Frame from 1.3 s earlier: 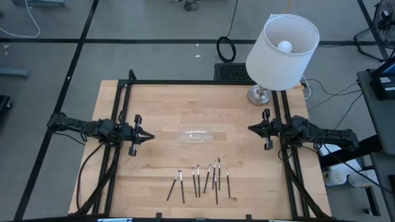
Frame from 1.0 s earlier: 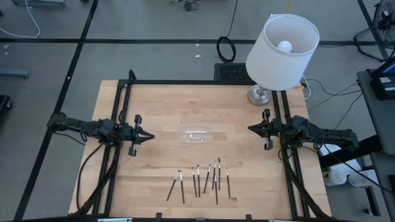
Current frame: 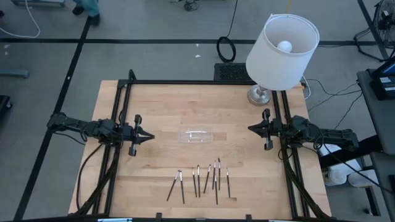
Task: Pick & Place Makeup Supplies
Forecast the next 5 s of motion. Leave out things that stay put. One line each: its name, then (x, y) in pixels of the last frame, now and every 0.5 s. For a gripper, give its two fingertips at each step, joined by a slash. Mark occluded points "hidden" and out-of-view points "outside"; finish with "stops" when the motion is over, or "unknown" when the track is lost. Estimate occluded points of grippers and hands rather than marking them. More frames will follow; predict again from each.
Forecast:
robot's right gripper: (248, 129)/(248, 129) (248, 129)/(248, 129) (248, 129)/(248, 129) (248, 129)/(248, 129) (249, 128)/(249, 128) (247, 132)/(247, 132) (236, 141)/(236, 141) (225, 150)/(225, 150) (221, 161)/(222, 152) (221, 163)/(221, 154) (219, 164)/(220, 155)

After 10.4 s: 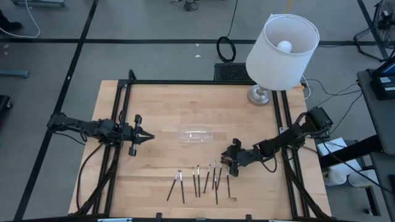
black makeup brush: (220, 174) (225, 170) (237, 164) (225, 155) (212, 136) (199, 129) (199, 125) (199, 125) (200, 125) (201, 128) (201, 128)
black makeup brush: (228, 183) (228, 183) (257, 187) (255, 197) stops
robot's right gripper: (221, 163)/(221, 156) (222, 160)/(222, 158) (220, 159)/(220, 159) (211, 151)/(211, 151) (205, 131)/(205, 131) (190, 125)/(190, 125) (190, 118)/(190, 118) (189, 119)/(189, 119) (190, 120)/(190, 120) (191, 122)/(191, 122) (192, 121)/(193, 119)

